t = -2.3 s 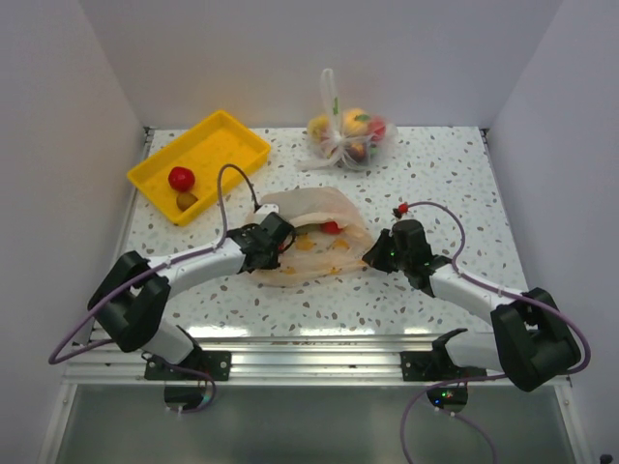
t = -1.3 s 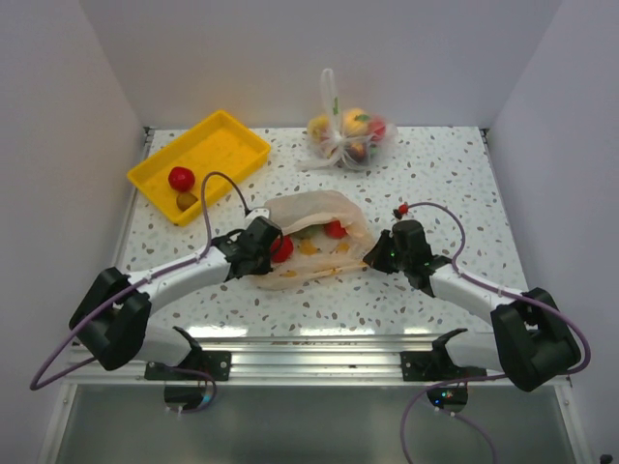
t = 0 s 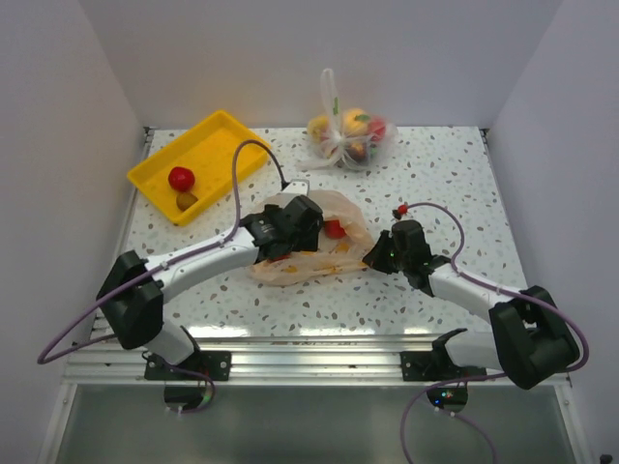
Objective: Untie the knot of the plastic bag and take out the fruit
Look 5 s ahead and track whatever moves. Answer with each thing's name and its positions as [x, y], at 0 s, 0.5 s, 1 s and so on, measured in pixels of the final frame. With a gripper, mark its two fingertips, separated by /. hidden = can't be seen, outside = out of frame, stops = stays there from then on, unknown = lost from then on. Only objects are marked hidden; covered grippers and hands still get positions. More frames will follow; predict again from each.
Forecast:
red pomegranate: [279, 248] [279, 249] [279, 250] [280, 250] [283, 246] [282, 218] [250, 175] [214, 173] [202, 175] [202, 168] hidden
robot's left gripper: [281, 236]/[310, 239] [271, 225]/[300, 229] [264, 236]/[295, 241] [266, 244]/[294, 249] [269, 238]/[298, 241] [284, 237]/[313, 241] [241, 174]/[272, 170] [178, 177]/[205, 164] [181, 182]/[208, 168] [198, 169]/[229, 157] [224, 205]/[258, 200]
robot's right gripper: [364, 259]/[364, 259] [364, 259]/[364, 259] [364, 259]/[364, 259] [364, 260]/[364, 260] [364, 260]/[364, 260] [364, 260]/[364, 260] [364, 260]/[364, 260] [364, 260]/[364, 260] [362, 262]/[362, 262] [363, 256]/[364, 256] [350, 240]/[379, 240]

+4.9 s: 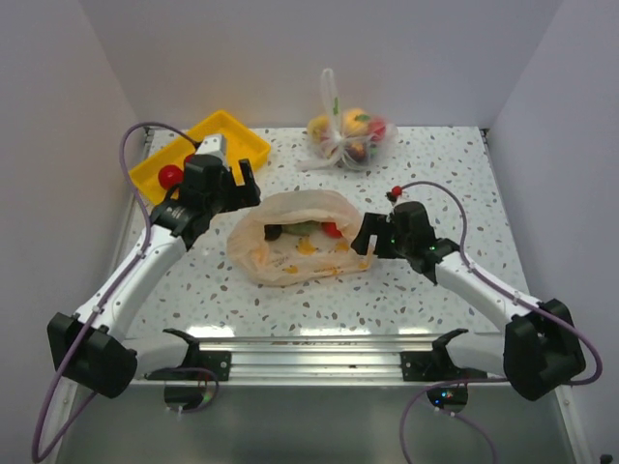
pale orange plastic bag: [299, 239] [300, 239] [309, 240] [300, 244] [302, 247] [305, 250] [306, 252] [302, 246] [306, 246] [309, 244] [310, 238]
bright red apple: [332, 227] [332, 227] [335, 227] hidden hidden [334, 248] [332, 246] [319, 250] [325, 248] [332, 244] [335, 245]
green netted melon: [302, 220] [302, 220] [299, 218] [292, 229] [298, 236] [304, 243] [301, 243] [296, 243] [299, 243] [302, 242] [303, 237]
robot's left gripper: [224, 195]/[258, 190] [230, 237]/[262, 233] [240, 258]/[272, 255] [240, 257]/[272, 254] [237, 259]/[269, 256] [237, 255]/[269, 253] [238, 256]/[270, 255] [239, 258]/[271, 256] [239, 252]/[271, 251] [248, 226]/[280, 231] [298, 232]/[328, 246]
robot's right gripper: [352, 244]/[379, 246] [333, 223]/[362, 213] [328, 225]/[351, 209] [317, 227]/[317, 227] [344, 244]/[344, 244] [341, 241]/[369, 231] [342, 247]/[350, 243] [301, 234]/[302, 234] [340, 245]/[340, 245] [349, 245]/[349, 245] [353, 226]/[353, 226]

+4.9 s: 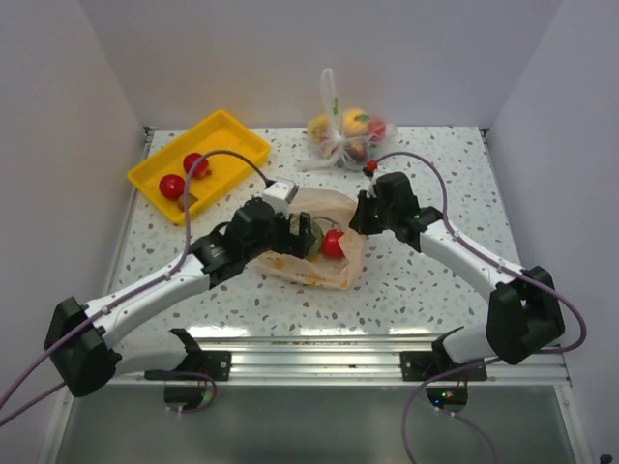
bright red apple: [334, 245] [338, 247] [337, 251] [335, 252] hidden [330, 223] [245, 174] [201, 183] stops
green netted melon: [303, 237] hidden hidden [291, 224] [291, 224] hidden [299, 230] stops
robot's left gripper: [284, 226]/[314, 238] [311, 230]/[340, 241] [325, 231]/[351, 241] [326, 237]/[352, 248] [319, 234]/[344, 244] [315, 223]/[341, 233] [236, 167]/[264, 164] [187, 183]/[211, 174] [179, 177]/[208, 165] [201, 171]/[233, 162] [250, 211]/[282, 215]
robot's right gripper: [352, 225]/[352, 225] [358, 229]/[358, 229] [360, 231]/[360, 231] [361, 235]/[361, 235] [362, 237]/[362, 237] [367, 237]/[367, 237] [369, 241]/[369, 241] [367, 242]/[367, 242] [366, 242]/[369, 242] [356, 242]/[381, 239] [345, 226]/[375, 218]

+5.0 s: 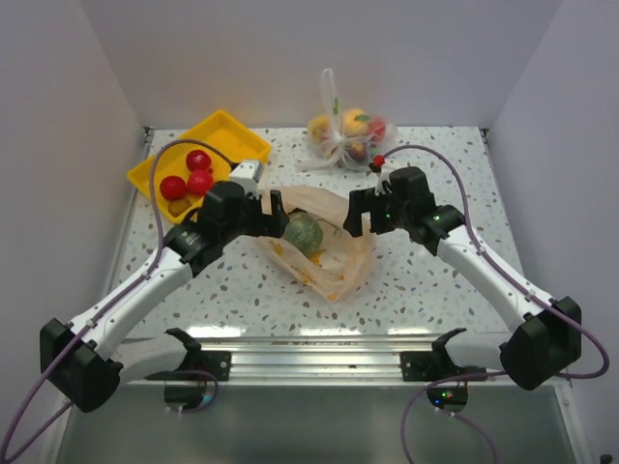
green netted melon: [302, 233] [302, 233] hidden hidden hidden hidden [322, 242] [286, 221] [230, 164] [208, 142] [219, 148]
small dark plum: [298, 218] hidden hidden hidden hidden hidden hidden hidden [312, 224] [310, 231] [309, 236]
robot's left gripper: [255, 213]/[287, 218] [306, 230]/[337, 241] [319, 231]/[347, 241] [330, 230]/[347, 235] [338, 230]/[344, 232] [339, 231]/[340, 231] [330, 219]/[331, 219] [299, 205]/[300, 206] [221, 103]/[222, 103] [197, 110]/[198, 110] [214, 120]/[216, 119]
robot's right gripper: [345, 225]/[375, 218] [353, 238]/[378, 233] [366, 242]/[366, 242] [365, 239]/[365, 239] [365, 239]/[365, 239] [366, 238]/[366, 238] [371, 236]/[371, 236] [372, 237]/[372, 237] [375, 235]/[375, 235] [373, 236]/[373, 236] [371, 239]/[371, 239]

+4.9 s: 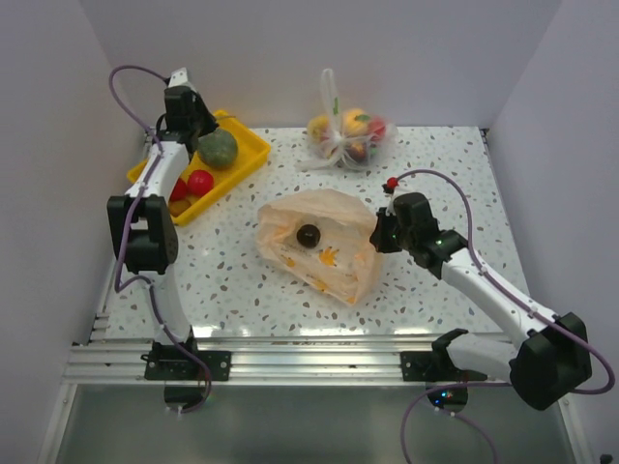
green netted melon: [218, 148] [228, 150] [235, 149] [237, 148] [233, 152] stops
small dark plum: [309, 236] [309, 237] [309, 237] [309, 237] hidden hidden hidden hidden hidden hidden [180, 162]
robot's left gripper: [212, 119]/[214, 119] [205, 126]/[225, 119] [247, 150]/[279, 149] [304, 220]/[332, 231] [304, 237]/[330, 249] [298, 226]/[326, 236] [299, 233]/[321, 241] [311, 218]/[334, 228] [253, 173]/[279, 175] [186, 159]/[208, 149] [164, 154]/[190, 139]

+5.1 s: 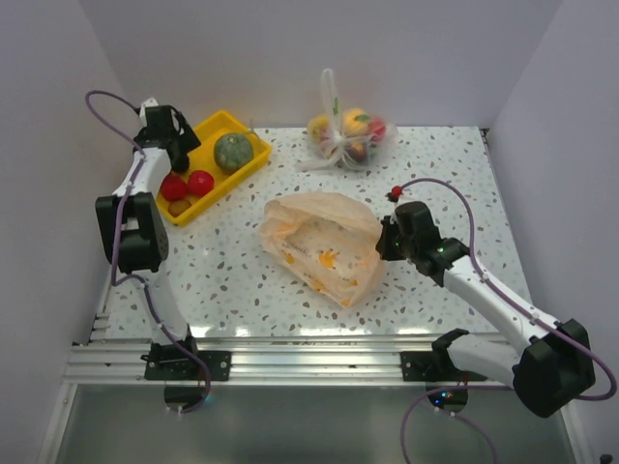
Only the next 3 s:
pale orange plastic bag: [324, 246] [337, 247] [356, 247] [363, 246] stops
robot's left gripper: [166, 159]/[192, 144] [168, 166]/[196, 150] [185, 157]/[221, 151] [116, 225]/[156, 210] [111, 262]/[146, 243] [125, 260]/[159, 241] [126, 259]/[160, 240]
robot's right gripper: [378, 246]/[378, 246] [393, 241]/[393, 241] [407, 247]/[411, 247] [406, 237]/[443, 241] [459, 236]/[500, 242] [461, 244]/[502, 249] [458, 243]/[500, 248]

